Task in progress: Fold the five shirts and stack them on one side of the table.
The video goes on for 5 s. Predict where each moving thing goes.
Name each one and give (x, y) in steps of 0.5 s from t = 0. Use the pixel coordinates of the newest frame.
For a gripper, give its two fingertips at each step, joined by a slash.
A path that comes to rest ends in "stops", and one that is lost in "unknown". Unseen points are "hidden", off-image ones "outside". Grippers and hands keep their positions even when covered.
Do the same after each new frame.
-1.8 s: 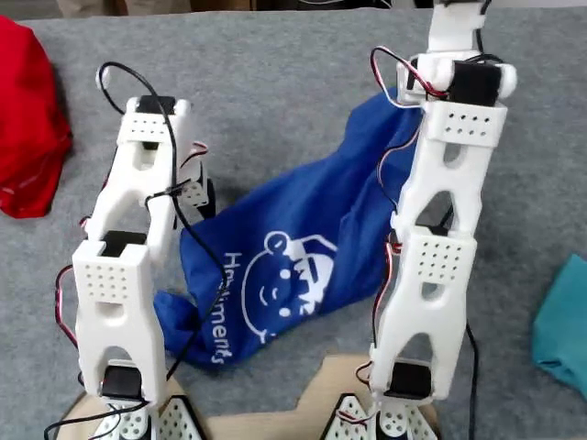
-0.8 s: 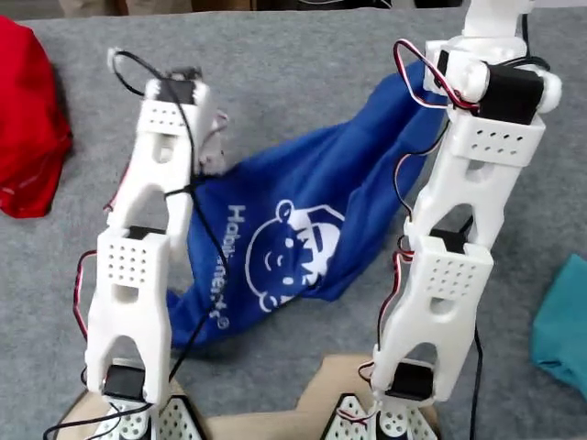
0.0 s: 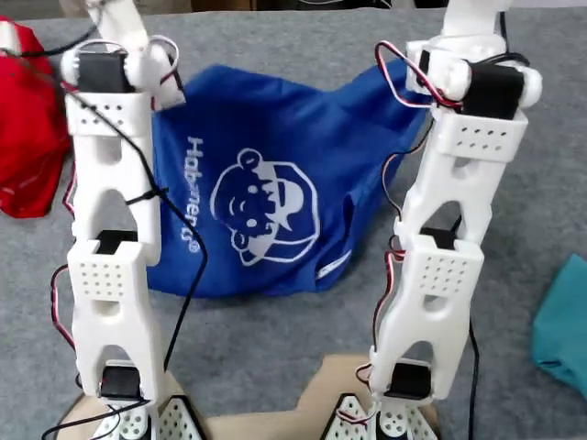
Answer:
blue printed T-shirt: (278, 181) (285, 191) (291, 200) (298, 209) stops
left gripper: (174, 105)/(165, 109) (188, 117)/(167, 126) (202, 129)/(169, 143) (216, 141)/(171, 160) (225, 184)/(197, 186) (221, 192)/(205, 192) (224, 192)/(205, 194) (227, 193)/(205, 196) (208, 198)/(199, 199) (216, 203)/(197, 206) (212, 216)/(202, 217)
right gripper: (428, 70)/(436, 71) (427, 74)/(434, 76) (425, 79)/(433, 80) (424, 83)/(431, 84) (416, 89)/(423, 90) stops

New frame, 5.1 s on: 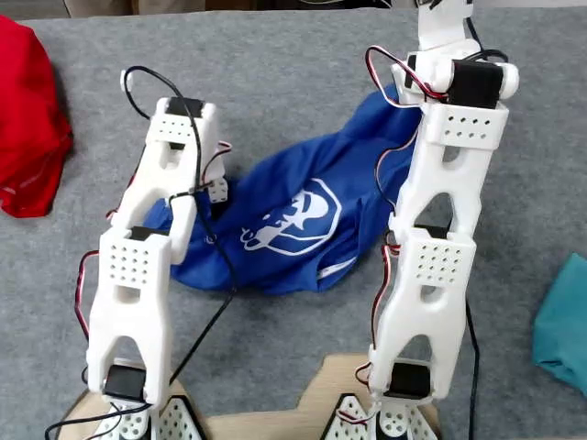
blue printed T-shirt: (298, 211) (297, 209) (283, 189) (275, 148) (354, 165) (405, 216) (406, 242) (414, 256) (425, 271) (431, 280) (430, 278)
left gripper: (211, 219)/(203, 219) (207, 186)/(200, 186) (187, 117)/(178, 120) (146, 50)/(135, 53) outside (129, 203)/(114, 209) (216, 238)/(205, 241) (307, 258)/(295, 259) (362, 253)/(344, 253) (389, 251)/(376, 251) (372, 234)/(364, 233)
right gripper: (415, 90)/(423, 91) (415, 90)/(423, 91) (418, 73)/(425, 74) outside (565, 16)/(581, 16) (525, 29)/(546, 32) (523, 56)/(538, 61) outside outside outside outside

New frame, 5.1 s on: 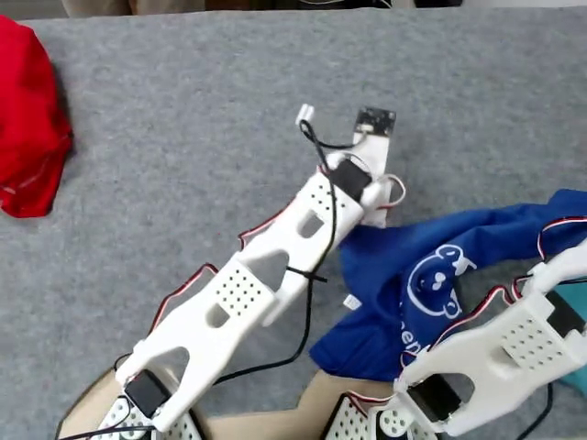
blue printed T-shirt: (429, 278) (427, 257) (372, 231) (318, 205) (307, 200) (306, 200) (305, 200) (303, 193) (304, 178) (321, 172) (334, 177)
left gripper: (369, 229)/(361, 228) (346, 159)/(338, 159) (292, 164)/(280, 164) (238, 169)/(223, 170) (242, 162)/(224, 165) (259, 152)/(240, 157) (271, 142)/(253, 148) (260, 126)/(251, 128) (235, 103)/(226, 106) (163, 120)/(152, 121) (98, 143)/(86, 143)
right gripper: outside outside outside (466, 134)/(473, 136) (457, 139)/(465, 140) (447, 145)/(454, 146) (438, 149)/(446, 150) (438, 138)/(445, 139) (448, 91)/(455, 92) (516, 74)/(527, 77) (571, 60)/(584, 64)

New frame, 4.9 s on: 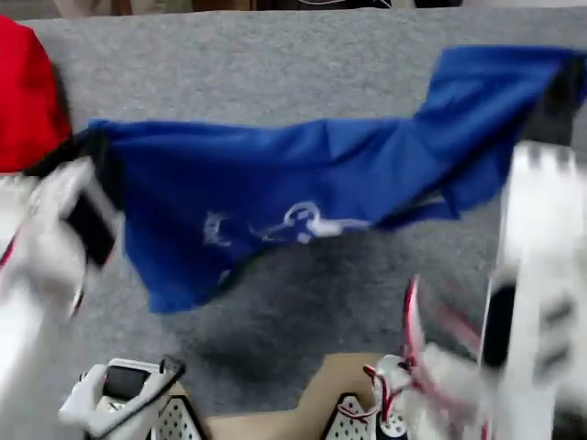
blue printed T-shirt: (335, 167) (332, 217) (328, 235) (315, 216) (292, 215) (285, 196) (283, 175) (283, 192) (283, 216) (283, 223) (283, 231)
left gripper: (105, 134)/(93, 134) (72, 179)/(60, 180) (76, 180)/(64, 180) (117, 134)/(106, 134) (134, 116)/(124, 119) (145, 97)/(137, 102) (143, 87)/(135, 92) (145, 108)/(136, 112) (150, 137)/(142, 139) (163, 165)/(155, 166) (151, 198)/(143, 198)
right gripper: (571, 60)/(584, 64) outside outside (499, 15)/(512, 17) (423, 32)/(431, 32) (384, 15)/(393, 15) (379, 6)/(388, 6) (374, 42)/(382, 42) (375, 99)/(382, 99) (391, 112)/(399, 112) (397, 165)/(405, 166)

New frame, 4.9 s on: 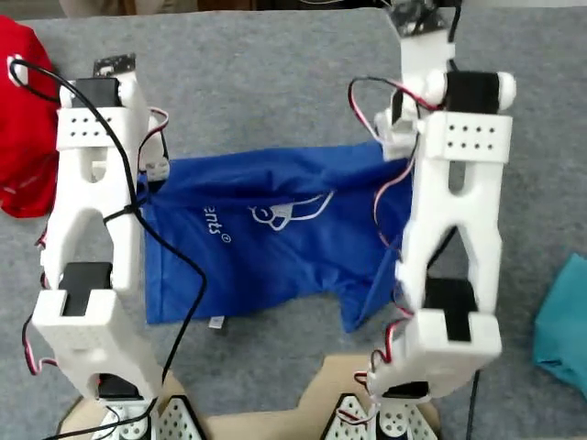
blue printed T-shirt: (283, 230) (286, 237) (290, 241) (289, 243) (287, 243) (286, 244) (286, 244) (286, 245) (286, 245) (286, 243) (284, 227)
left gripper: (152, 190)/(144, 190) (147, 232)/(139, 232) (144, 268)/(136, 268) (144, 285)/(136, 285) (134, 288)/(126, 288) (136, 286)/(125, 287) (136, 247)/(117, 249) (136, 208)/(109, 211) (157, 192)/(139, 195) (181, 210)/(171, 211) (183, 188)/(174, 189)
right gripper: (394, 155)/(402, 156) (409, 205)/(417, 207) (435, 242)/(442, 244) (427, 255)/(434, 257) (415, 269)/(422, 270) (404, 278)/(415, 279) (405, 253)/(423, 256) (406, 228)/(430, 232) (392, 187)/(417, 190) (386, 186)/(398, 186) (385, 172)/(395, 173)

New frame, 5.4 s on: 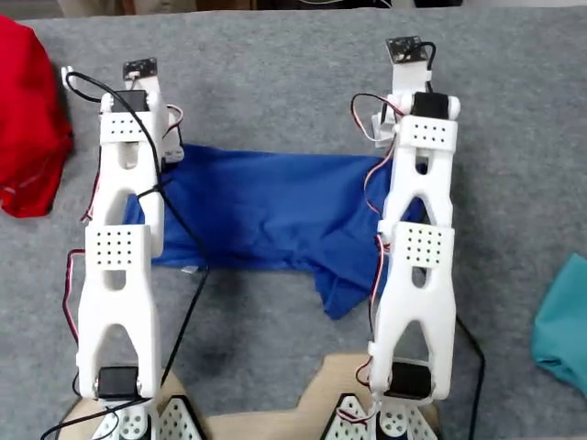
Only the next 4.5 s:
left gripper: (174, 169)/(163, 171) (180, 186)/(169, 188) (186, 203)/(176, 205) (188, 215)/(177, 216) (188, 203)/(177, 203) (186, 211)/(175, 212) (179, 248)/(167, 247) (177, 267)/(165, 265) stops
right gripper: (385, 154)/(404, 157) (384, 168)/(400, 170) (383, 181)/(396, 182) (380, 192)/(391, 192) (377, 177)/(390, 177) (370, 228)/(385, 227) (352, 278)/(369, 275) (337, 287)/(357, 285) (327, 291)/(351, 289) (321, 296)/(348, 296)

